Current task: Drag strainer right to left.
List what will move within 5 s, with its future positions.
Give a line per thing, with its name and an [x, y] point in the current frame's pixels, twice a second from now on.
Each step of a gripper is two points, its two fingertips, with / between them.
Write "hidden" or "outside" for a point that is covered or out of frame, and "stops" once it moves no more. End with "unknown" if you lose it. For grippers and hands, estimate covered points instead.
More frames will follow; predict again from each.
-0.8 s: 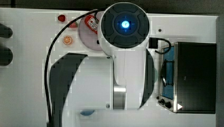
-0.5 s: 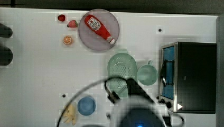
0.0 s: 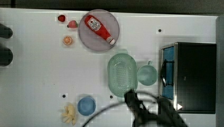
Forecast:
green oval strainer: [122, 75] [122, 75] [122, 75] [122, 75] [117, 75] [109, 75] [96, 77] [83, 76] [71, 76] [65, 74] [57, 73]
gripper: [148, 117]/[132, 95] [130, 86]/[121, 69] [123, 86]/[118, 71] [115, 77]/[113, 62] [111, 82]/[109, 68] [101, 82]/[99, 69] [85, 84]/[85, 70] [73, 87]/[73, 73] [62, 79]/[62, 65] [53, 78]/[55, 63] [46, 77]/[47, 63]

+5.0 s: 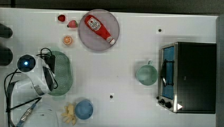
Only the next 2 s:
green oval strainer: [57, 73] [51, 75] [45, 76] stops
gripper: [46, 77]/[47, 63] [37, 82]/[38, 68] [43, 84]/[42, 70] [58, 72]/[52, 56] [116, 56]/[104, 33]

